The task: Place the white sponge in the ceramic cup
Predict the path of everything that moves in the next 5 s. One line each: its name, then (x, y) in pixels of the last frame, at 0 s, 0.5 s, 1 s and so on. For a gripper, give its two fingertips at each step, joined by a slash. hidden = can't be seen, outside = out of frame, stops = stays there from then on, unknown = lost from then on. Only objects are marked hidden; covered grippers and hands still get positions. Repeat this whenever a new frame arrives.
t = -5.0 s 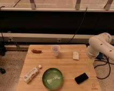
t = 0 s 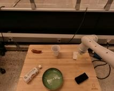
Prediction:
robot's right gripper: (77, 61)/(77, 51) (76, 61)/(76, 51) (76, 61)/(76, 52) (76, 62)/(76, 52) (76, 62)/(76, 52) (75, 62)/(76, 53) (75, 62)/(76, 53) (75, 62)/(76, 53) (76, 62)/(76, 53) (76, 61)/(76, 53) (76, 57)/(76, 54)

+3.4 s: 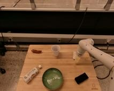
robot's right gripper: (75, 62)/(76, 53) (76, 62)/(76, 53) (75, 62)/(76, 53) (76, 58)/(76, 54) (76, 55)/(76, 54) (75, 54)/(75, 53) (75, 53)/(75, 52) (75, 52)/(75, 51) (74, 51)/(74, 50) (73, 51)/(72, 48) (71, 49)/(70, 48)

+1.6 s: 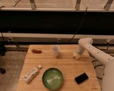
robot's right gripper: (76, 57)/(76, 54) (76, 55)/(76, 55) (75, 53)/(75, 53) (75, 53)/(75, 52) (74, 52)/(74, 51) (73, 50)/(73, 50) (73, 51)/(72, 48) (70, 49)/(70, 48) (68, 48)/(68, 47) (65, 48)/(65, 47) (64, 48)/(64, 47)

